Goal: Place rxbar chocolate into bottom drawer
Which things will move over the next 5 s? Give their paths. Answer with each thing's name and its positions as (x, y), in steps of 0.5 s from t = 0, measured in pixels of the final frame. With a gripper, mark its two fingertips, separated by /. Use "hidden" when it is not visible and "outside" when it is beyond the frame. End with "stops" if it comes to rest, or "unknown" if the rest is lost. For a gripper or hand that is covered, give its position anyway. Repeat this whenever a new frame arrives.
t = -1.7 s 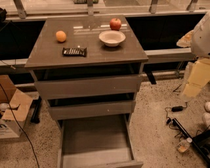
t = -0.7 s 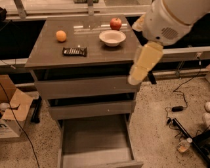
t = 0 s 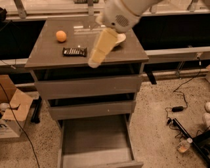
black rxbar chocolate bar: (75, 52) (75, 52) (75, 52) (75, 52) (75, 52) (75, 52) (75, 52) (75, 51) (74, 49) (74, 47) (72, 44)
robot gripper with yellow fingers: (93, 66)/(93, 56) (82, 59)/(82, 50) (71, 52)/(72, 43) (70, 53)/(71, 44) (73, 54)/(73, 47) (75, 56)/(74, 49) (74, 58)/(74, 51) (72, 58)/(73, 51) (72, 54)/(73, 48) (72, 50)/(73, 45) (71, 46)/(71, 42)

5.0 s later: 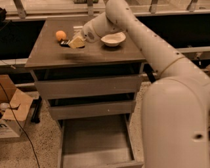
black rxbar chocolate bar: (72, 44) (72, 53) (75, 73) (80, 100) (81, 116) (82, 119) (87, 128) (93, 138) (96, 145) (94, 145) (90, 146)
robot gripper with yellow fingers: (71, 46)/(71, 42) (71, 56)/(72, 51) (74, 76)/(74, 71) (78, 103)/(77, 98) (79, 119)/(79, 114) (80, 122)/(80, 117) (85, 130)/(85, 126) (91, 140)/(91, 136) (94, 146)/(94, 143) (92, 146)/(92, 143) (88, 147)/(88, 144)

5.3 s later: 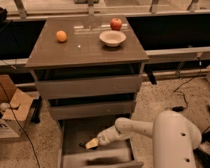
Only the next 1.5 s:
black rxbar chocolate bar: (88, 146) (92, 148) (96, 149) (98, 151)
robot gripper with yellow fingers: (87, 148)/(87, 144) (90, 149)/(91, 146) (94, 150)/(95, 147) (97, 151)/(97, 148)

